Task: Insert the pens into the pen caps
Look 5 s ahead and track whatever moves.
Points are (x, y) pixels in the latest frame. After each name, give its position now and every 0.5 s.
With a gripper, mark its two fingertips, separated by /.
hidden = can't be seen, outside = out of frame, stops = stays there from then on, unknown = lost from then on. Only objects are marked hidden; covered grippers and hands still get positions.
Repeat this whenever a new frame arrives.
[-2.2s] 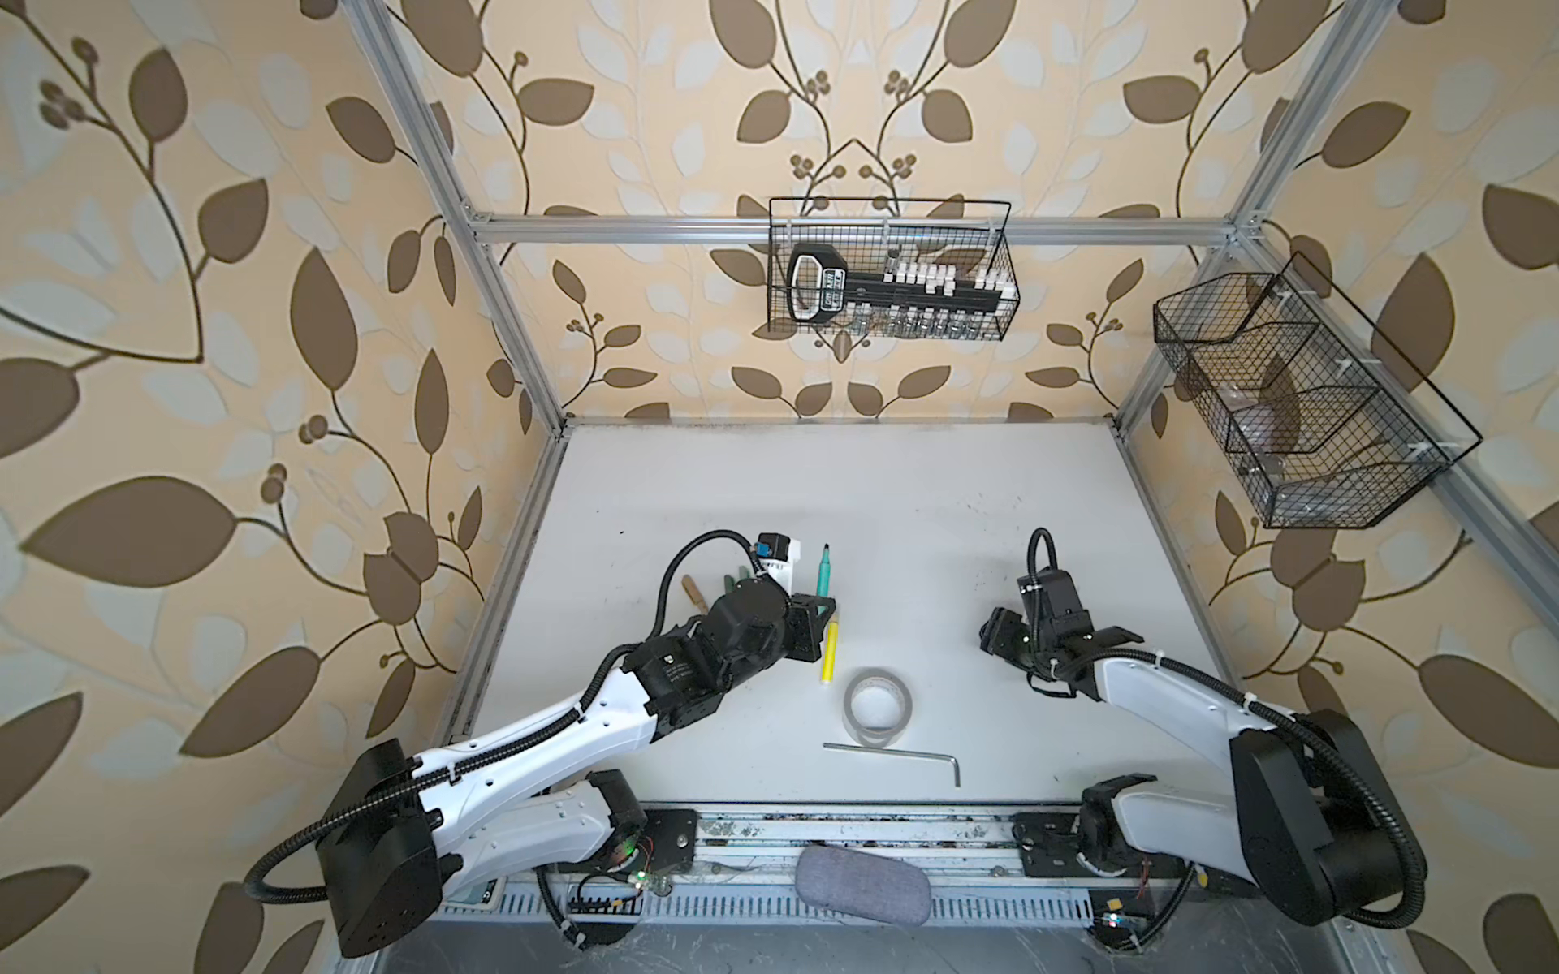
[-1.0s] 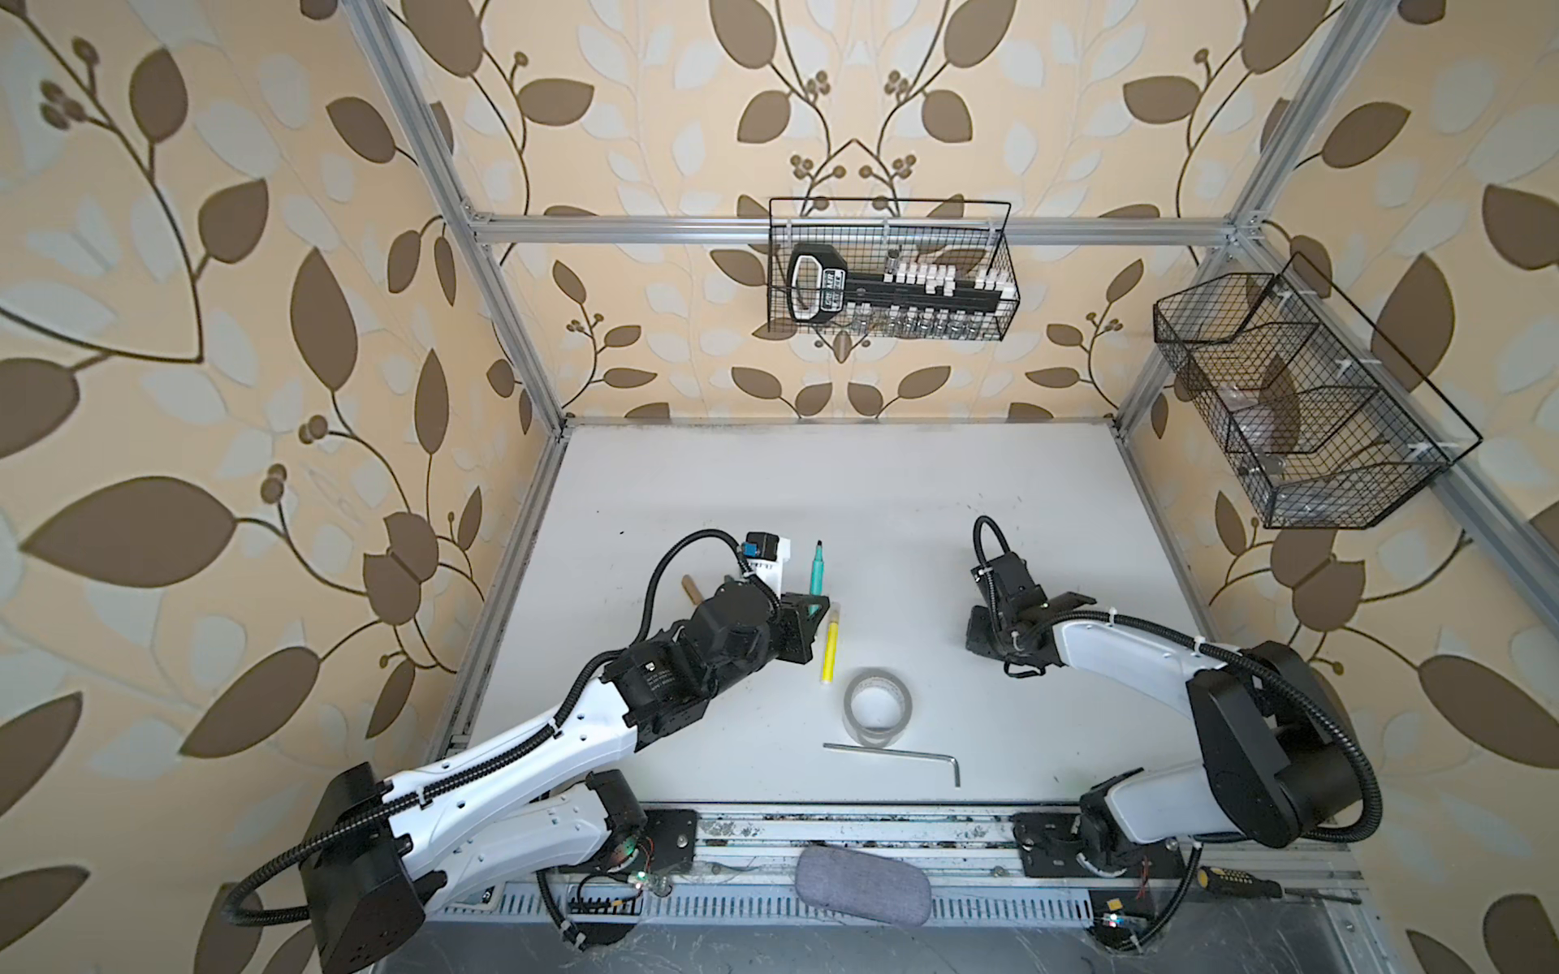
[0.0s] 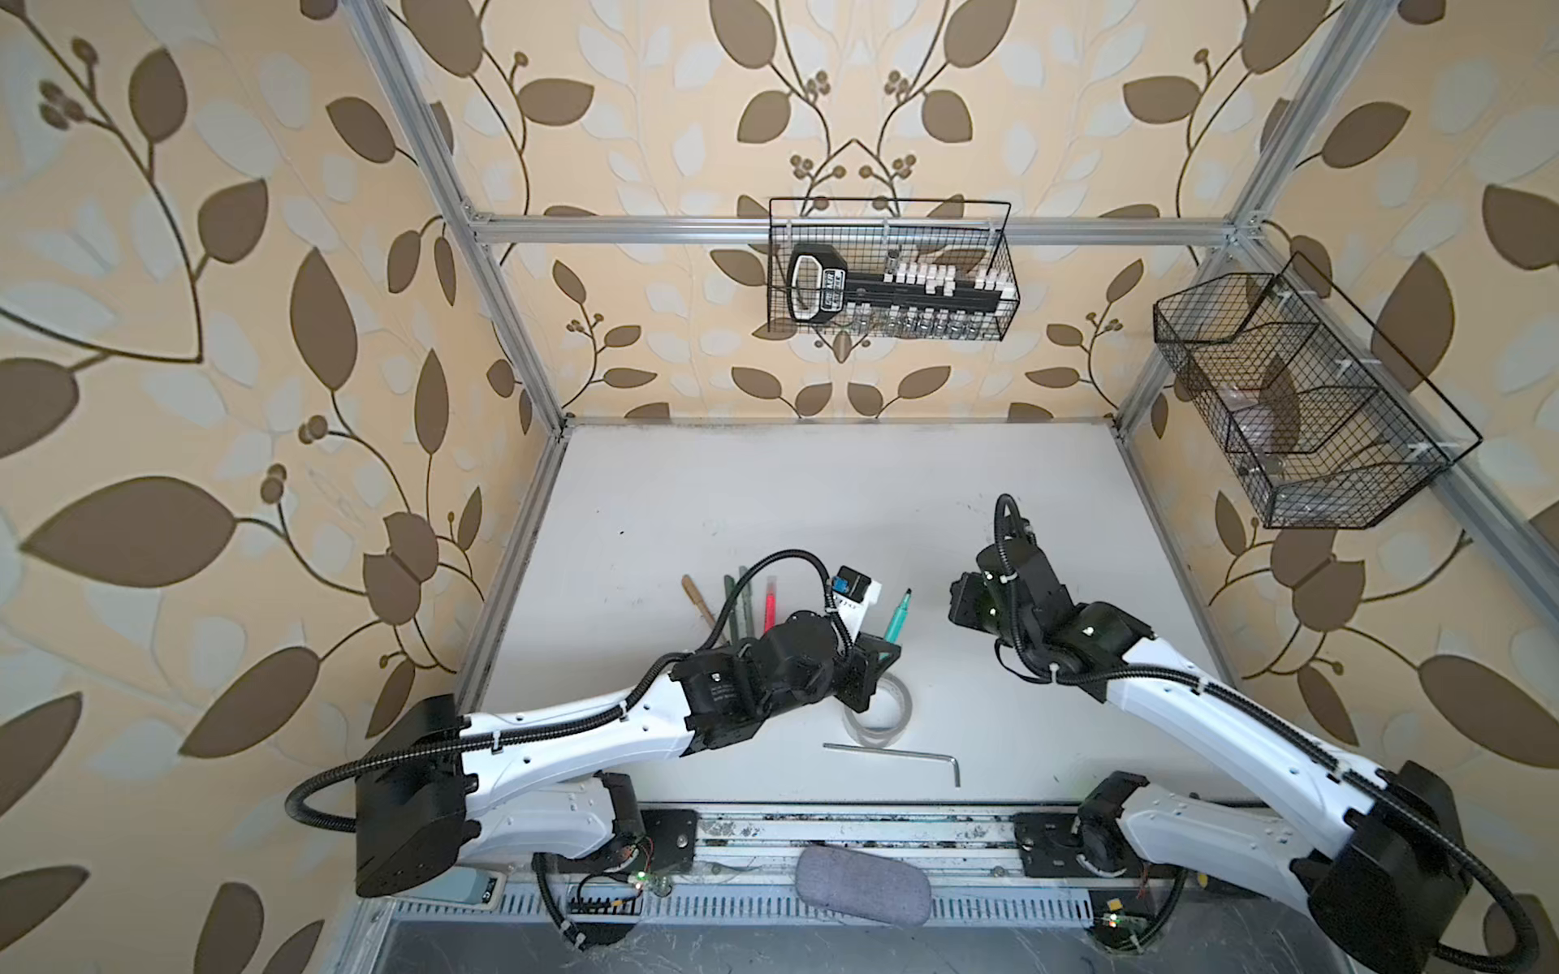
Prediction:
clear pen cap: hidden (931, 562) (940, 550) (928, 562) (926, 570) (916, 592) (918, 589) (919, 587) (921, 584) stops
right gripper: (950, 616)/(955, 604) (928, 555)/(931, 567) (938, 541)/(940, 553) (926, 553)/(928, 565) (923, 560)/(926, 572) (911, 582)/(916, 594) (906, 573)/(913, 587) (901, 564)/(911, 580) (896, 555)/(909, 572) (901, 548)/(913, 565) (911, 536)/(923, 560)

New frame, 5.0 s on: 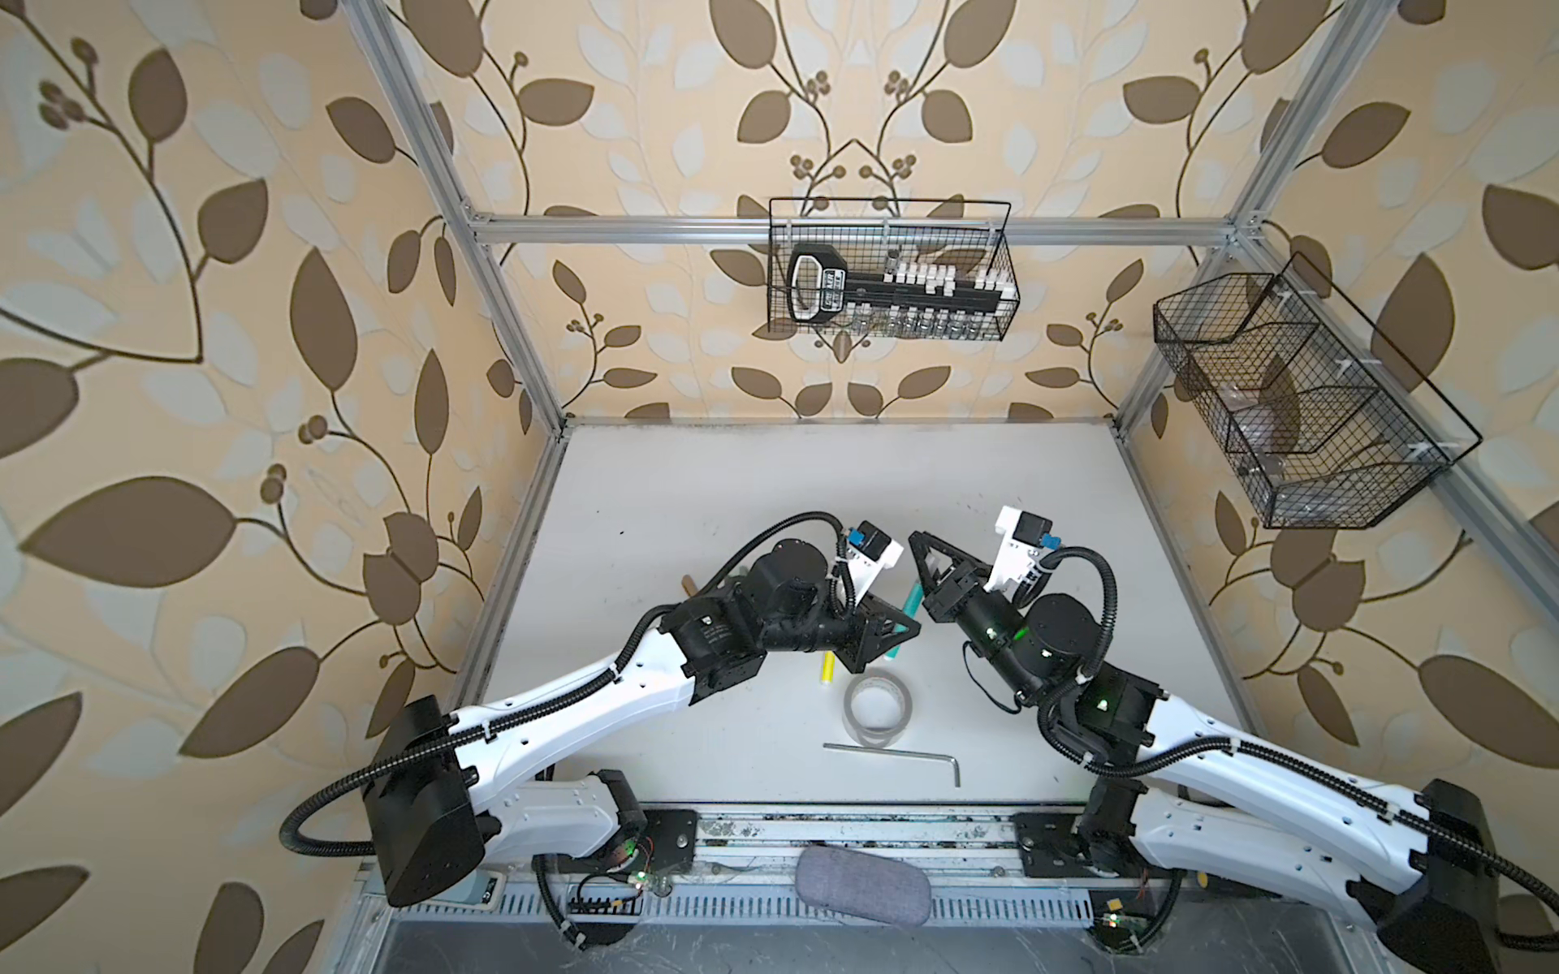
teal highlighter pen: (906, 616) (839, 539) (810, 611) hidden hidden hidden (814, 650) stops
clear pen cap: (928, 575) (843, 498) (814, 578) hidden hidden hidden (816, 616) stops
left gripper: (921, 626)/(906, 621) (856, 549)/(843, 552) (823, 629)/(807, 628) (822, 653)/(805, 652) (825, 649)/(804, 649) (752, 581)/(701, 595) (690, 563)/(591, 581) (670, 573)/(579, 588) (675, 566)/(590, 583) stops
right gripper: (911, 536)/(923, 560) (913, 536)/(931, 590) (999, 522)/(991, 573) (1040, 548)/(1020, 591) (1039, 569)/(1021, 610) (1031, 565)/(1016, 609) stops

